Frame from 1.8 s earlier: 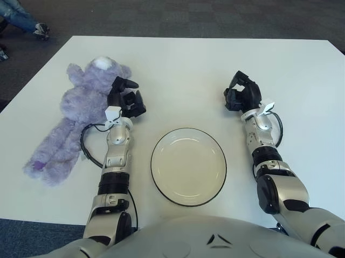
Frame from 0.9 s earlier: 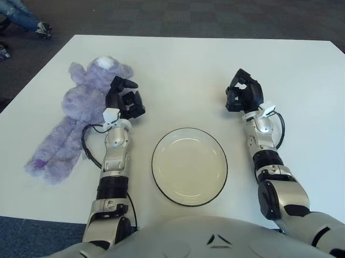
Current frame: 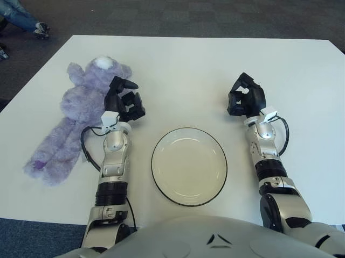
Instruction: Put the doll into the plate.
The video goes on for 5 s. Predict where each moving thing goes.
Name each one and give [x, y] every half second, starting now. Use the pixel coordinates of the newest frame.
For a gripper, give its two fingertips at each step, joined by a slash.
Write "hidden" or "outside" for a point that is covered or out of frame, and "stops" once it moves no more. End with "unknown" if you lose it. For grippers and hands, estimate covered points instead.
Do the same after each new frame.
left gripper: [137, 93]/[137, 88] [135, 92]/[136, 86] [133, 91]/[134, 84] [128, 91]/[127, 81] [111, 85]/[103, 71] [102, 85]/[87, 70] [96, 88]/[73, 65] [98, 92]/[68, 63] [101, 97]/[68, 63] [106, 102]/[77, 67] [110, 106]/[85, 72]

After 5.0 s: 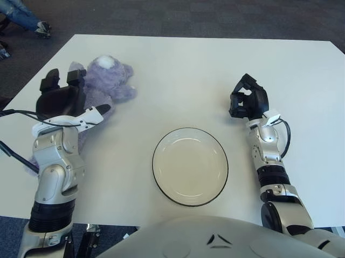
purple plush bunny: [82, 113] [82, 113] [81, 113] [81, 110] [79, 107] [77, 105] [76, 105] [78, 106] [88, 104] [99, 102] [108, 101]
left gripper: [110, 106]/[85, 72] [112, 109]/[88, 76] [114, 111]/[90, 79] [112, 112]/[88, 78] [109, 113]/[83, 77] [104, 114]/[78, 79] [102, 114]/[76, 81] [105, 112]/[80, 80] [109, 112]/[92, 79] [118, 111]/[105, 81] [123, 111]/[114, 82]

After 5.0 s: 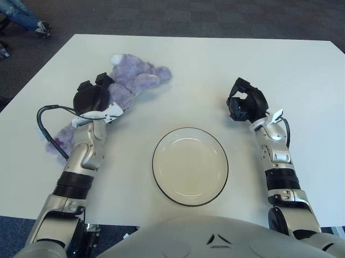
purple plush bunny: [108, 101] [119, 101] [126, 101] [132, 101] [135, 100] [141, 96] [147, 88] [149, 83] [149, 82] [151, 81] [154, 82]
left gripper: [123, 111]/[114, 82] [130, 112]/[124, 83] [134, 114]/[130, 84] [138, 116]/[136, 85] [138, 116]/[139, 84] [139, 116]/[141, 82] [139, 114]/[141, 76] [138, 112]/[139, 71] [137, 112]/[139, 69] [138, 111]/[140, 68] [139, 112]/[143, 69]

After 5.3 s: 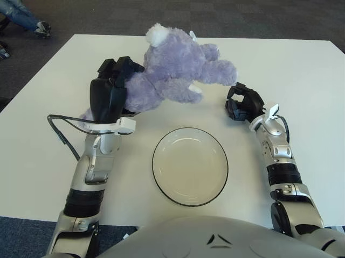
purple plush bunny: [156, 83] [163, 90] [169, 98] [169, 105] [162, 108] [159, 110] [158, 114] [157, 118] [155, 122] [159, 125] [166, 131]
left gripper: [141, 112]/[145, 69] [145, 117]/[150, 75] [147, 126]/[154, 83] [145, 133]/[154, 90] [136, 134]/[148, 92] [128, 137]/[145, 95] [124, 137]/[144, 98] [121, 134]/[144, 101] [119, 132]/[144, 104] [126, 134]/[151, 109] [132, 139]/[158, 114]

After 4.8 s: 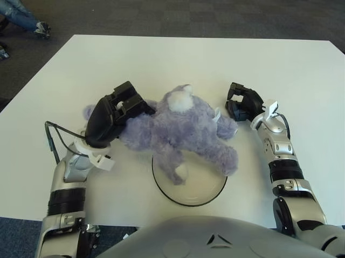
purple plush bunny: [163, 129] [170, 134] [179, 137] [186, 141] [191, 147] [195, 151] [189, 149] [181, 140] stops
left gripper: [129, 137]/[155, 112] [136, 141]/[163, 116] [141, 144]/[168, 117] [146, 147]/[173, 119] [149, 152]/[177, 123] [151, 155]/[180, 127] [149, 154]/[178, 127] [145, 153]/[174, 121] [144, 153]/[172, 119] [144, 155]/[171, 120] [144, 157]/[170, 121]

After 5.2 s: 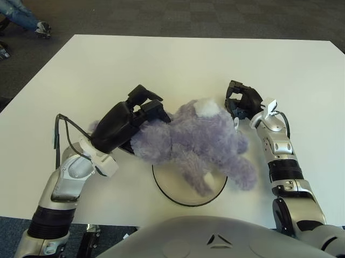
purple plush bunny: [180, 141] [190, 137] [198, 138] [199, 152] [196, 168] stops
left gripper: [144, 157]/[170, 121] [152, 161]/[172, 114] [158, 160]/[173, 108] [158, 158]/[176, 107] [156, 156]/[177, 109] [155, 155]/[179, 106] [157, 155]/[180, 105] [150, 137]/[167, 94] [141, 114]/[151, 81] [132, 91]/[135, 67] [125, 85]/[132, 71]

